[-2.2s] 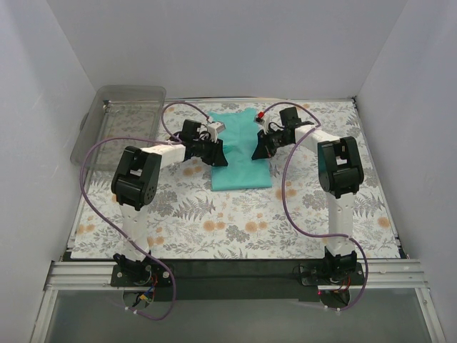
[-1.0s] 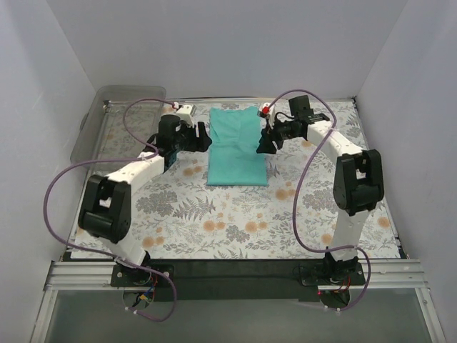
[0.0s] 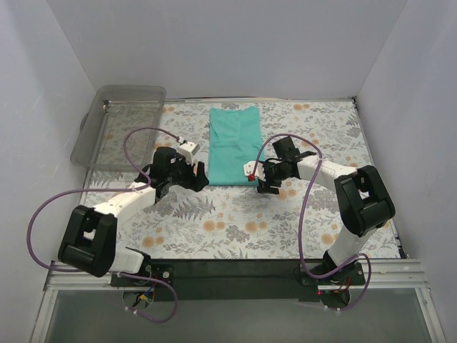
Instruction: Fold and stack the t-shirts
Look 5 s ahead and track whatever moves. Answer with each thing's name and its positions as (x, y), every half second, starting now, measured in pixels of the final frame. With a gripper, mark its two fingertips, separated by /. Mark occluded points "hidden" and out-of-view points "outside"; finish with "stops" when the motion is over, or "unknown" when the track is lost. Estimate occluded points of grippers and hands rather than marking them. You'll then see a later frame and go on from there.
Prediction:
teal t-shirt: (236, 147) (236, 147) (236, 147) (236, 147) (236, 147) (237, 157) (238, 167) (239, 176) (239, 176) (240, 176) (238, 170)
robot's left gripper: (196, 176)/(209, 182) (207, 184)/(211, 200) (216, 179)/(217, 195) (215, 172)/(217, 185) (218, 173)/(219, 183) (219, 178)/(219, 181) (222, 189)/(222, 193) (230, 216)/(229, 219) (230, 214)/(230, 217) (224, 187)/(225, 190) (221, 170)/(222, 173)
robot's right gripper: (260, 192)/(258, 177) (259, 189)/(257, 176) (258, 189)/(257, 178) (259, 188)/(258, 177) (259, 188)/(258, 177) (258, 181)/(258, 178) (262, 188)/(261, 186) (272, 204)/(272, 203) (272, 201)/(272, 199) (263, 176)/(262, 174) (257, 158)/(257, 157)

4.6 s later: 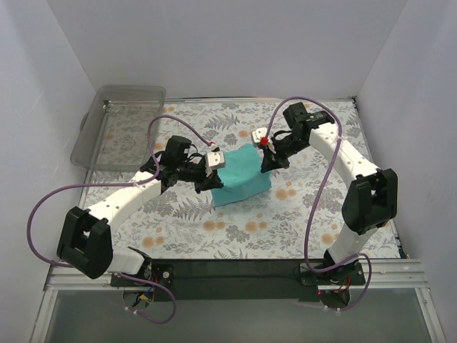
teal t-shirt: (240, 176) (237, 169) (235, 163) (233, 162) (232, 162) (231, 167) (231, 170) (230, 170) (229, 167) stops
robot's left gripper: (223, 184)/(224, 187) (222, 167)/(222, 170) (218, 162)/(218, 164) (214, 159)/(215, 162) (216, 160)/(217, 163) (217, 181)/(217, 184) (218, 180)/(219, 183) (207, 163)/(208, 165) (206, 165)/(207, 166) (188, 141)/(204, 148) (211, 158)/(220, 159)
robot's right gripper: (261, 172)/(261, 170) (257, 156)/(257, 155) (251, 145)/(251, 144) (248, 142)/(248, 141) (252, 146)/(251, 145) (259, 167)/(258, 165) (253, 159)/(253, 157) (240, 143)/(240, 142) (232, 137)/(233, 134) (230, 138)/(243, 126) (243, 145)/(244, 143)

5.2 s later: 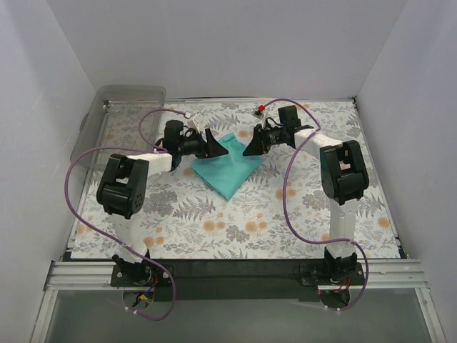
robot's left gripper: (220, 153)/(228, 152) (230, 152)/(236, 148) (229, 141)/(235, 135) (224, 134)/(232, 129) (214, 142)/(222, 140) (216, 159)/(224, 154) (209, 167)/(217, 162) (210, 155)/(218, 153) (214, 158)/(221, 155) (206, 161)/(214, 157) (208, 155)/(215, 153)
robot's right gripper: (243, 154)/(244, 152) (245, 163)/(247, 162) (247, 165)/(248, 164) (249, 167)/(251, 165) (239, 148)/(242, 146) (229, 148)/(232, 148) (241, 142)/(245, 143) (243, 138)/(246, 137) (247, 156)/(249, 155) (258, 157)/(260, 157) (260, 152)/(263, 151)

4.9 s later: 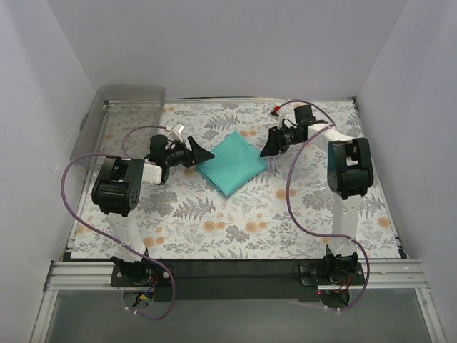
teal t-shirt: (231, 164) (231, 164) (231, 164) (231, 163) (231, 163) (231, 163) (231, 162) (259, 156) (307, 146) (317, 144) (317, 144)
robot's left gripper: (207, 159)/(214, 155) (228, 173)/(233, 172) (231, 189)/(236, 187) (227, 195)/(233, 193) (196, 160)/(211, 165) (183, 177)/(201, 181) (183, 178)/(201, 181) (183, 179)/(200, 183) (186, 181)/(202, 185) (186, 181)/(203, 185) (179, 177)/(199, 179)
robot's right gripper: (260, 155)/(263, 154) (242, 141)/(244, 140) (233, 146)/(237, 147) (234, 143)/(238, 144) (256, 141)/(267, 134) (259, 162)/(269, 156) (254, 160)/(257, 159) (276, 158)/(276, 157) (339, 150)/(340, 150) (342, 138)/(355, 135) (322, 154)/(330, 148)

